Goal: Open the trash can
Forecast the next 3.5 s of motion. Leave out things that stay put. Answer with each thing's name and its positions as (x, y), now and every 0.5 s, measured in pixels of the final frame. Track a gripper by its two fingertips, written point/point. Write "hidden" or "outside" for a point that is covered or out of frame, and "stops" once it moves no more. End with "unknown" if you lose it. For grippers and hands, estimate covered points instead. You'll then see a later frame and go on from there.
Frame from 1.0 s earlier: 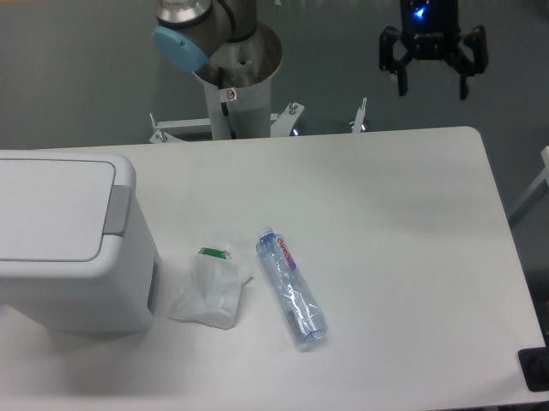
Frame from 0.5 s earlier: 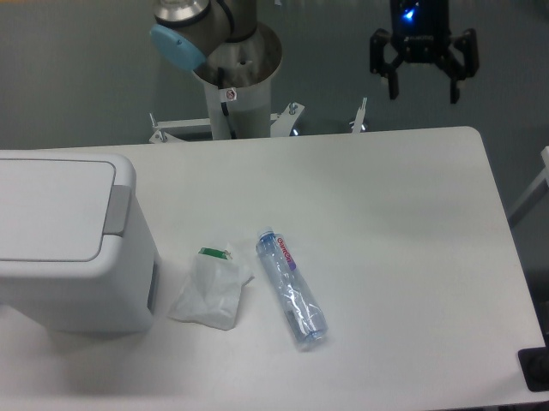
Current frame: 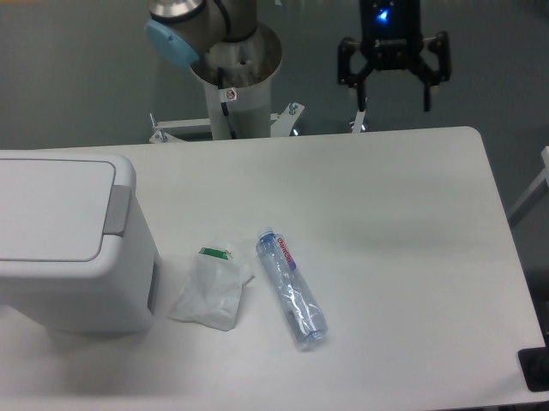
gripper: (428, 105)/(368, 107) (347, 134)/(283, 134) (236, 193)/(168, 184) (191, 217)/(124, 207) (188, 223)/(123, 213) (189, 225)/(125, 216) stops

